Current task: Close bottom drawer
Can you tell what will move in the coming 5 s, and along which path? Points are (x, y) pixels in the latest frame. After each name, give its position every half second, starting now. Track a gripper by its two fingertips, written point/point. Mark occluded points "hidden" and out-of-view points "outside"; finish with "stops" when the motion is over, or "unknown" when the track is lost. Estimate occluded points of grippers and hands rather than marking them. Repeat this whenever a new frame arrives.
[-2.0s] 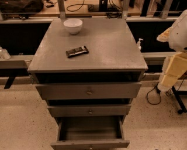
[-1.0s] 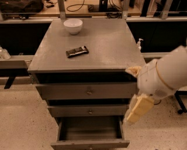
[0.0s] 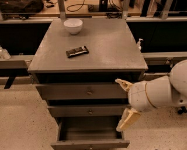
robot gripper with yellow fingers: (116, 80)/(118, 130) (116, 95)/(124, 140) (112, 100)/(125, 142) (106, 101)/(119, 140) (97, 108)/(107, 146) (92, 116)/(100, 149) (89, 118)/(98, 149) (92, 122)/(100, 149) (94, 124)/(101, 149) (96, 125)/(102, 149) (98, 129)/(102, 149)

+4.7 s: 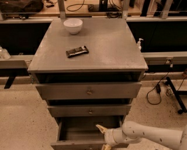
robot gripper with yellow fingers: (96, 125)/(103, 149) (98, 132)/(101, 149) (99, 141)/(99, 146) (99, 144)/(99, 148) (100, 147)/(100, 149) (101, 149)/(101, 149) (104, 149)/(104, 149) outside (103, 149)/(103, 149) (101, 149)/(101, 149) (99, 149)/(99, 149)

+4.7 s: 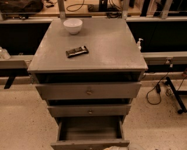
gray wooden drawer with brass knob: (90, 133) (90, 133) (90, 132) (90, 131) (90, 130) (90, 130) (90, 129) (90, 128) stops
robot gripper with yellow fingers: (101, 149)/(101, 149) (98, 149)/(98, 149) (97, 146)/(97, 148) (97, 144)/(97, 145) (97, 143)/(97, 144) (96, 143)/(96, 144) (96, 142)/(96, 143) (97, 138)/(97, 140) (97, 136)/(97, 138) stops

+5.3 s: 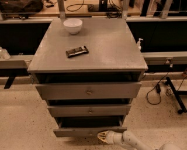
gray wooden drawer with brass knob: (90, 126) (90, 125) (90, 125) (90, 125) (90, 124) (90, 124) (90, 123) stops
robot gripper with yellow fingers: (98, 135)/(98, 136) (98, 133)/(98, 134) (98, 132)/(98, 134) (97, 132)/(97, 133) (97, 131)/(97, 133) (97, 130)/(97, 131) (97, 129)/(97, 130) (96, 127)/(96, 129) (96, 127)/(96, 128) (96, 127)/(96, 129) (98, 131)/(98, 132)

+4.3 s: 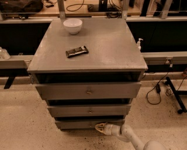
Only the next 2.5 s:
robot gripper with yellow fingers: (95, 126)/(95, 127) (97, 130)/(97, 131) (99, 133)/(99, 135) (100, 136)/(100, 138) (101, 136)/(101, 138) (103, 136)/(103, 138)

